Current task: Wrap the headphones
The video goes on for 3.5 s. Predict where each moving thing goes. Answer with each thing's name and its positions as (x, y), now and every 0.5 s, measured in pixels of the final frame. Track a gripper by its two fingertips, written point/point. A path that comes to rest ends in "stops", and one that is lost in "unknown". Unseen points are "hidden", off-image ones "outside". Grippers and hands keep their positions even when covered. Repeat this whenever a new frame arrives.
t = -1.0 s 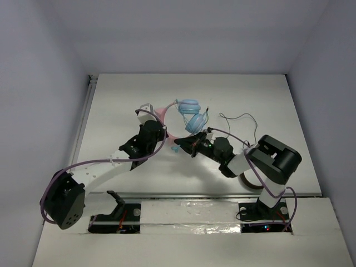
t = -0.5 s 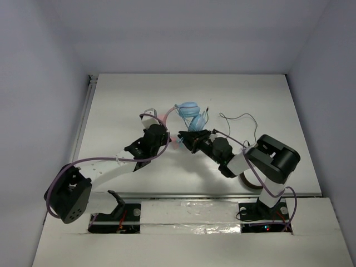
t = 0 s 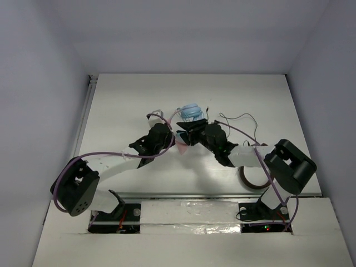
pink and blue cat-ear headphones: (186, 126) (190, 131) (193, 136) (195, 137) (197, 145) (194, 144) (186, 143) (182, 142)
robot's left gripper: (172, 137)/(174, 137) (174, 139)/(177, 139) (175, 139)/(178, 139) (177, 138)/(179, 138) (176, 143)/(179, 143) (174, 140)/(176, 140) (163, 140)/(167, 140) (152, 125)/(172, 122)
robot's right gripper: (178, 123)/(177, 130) (174, 120)/(181, 133) (175, 129)/(188, 140) (175, 134)/(192, 139) (176, 130)/(193, 132) (211, 124)/(211, 124) (222, 139)/(227, 139) (248, 123)/(263, 128)

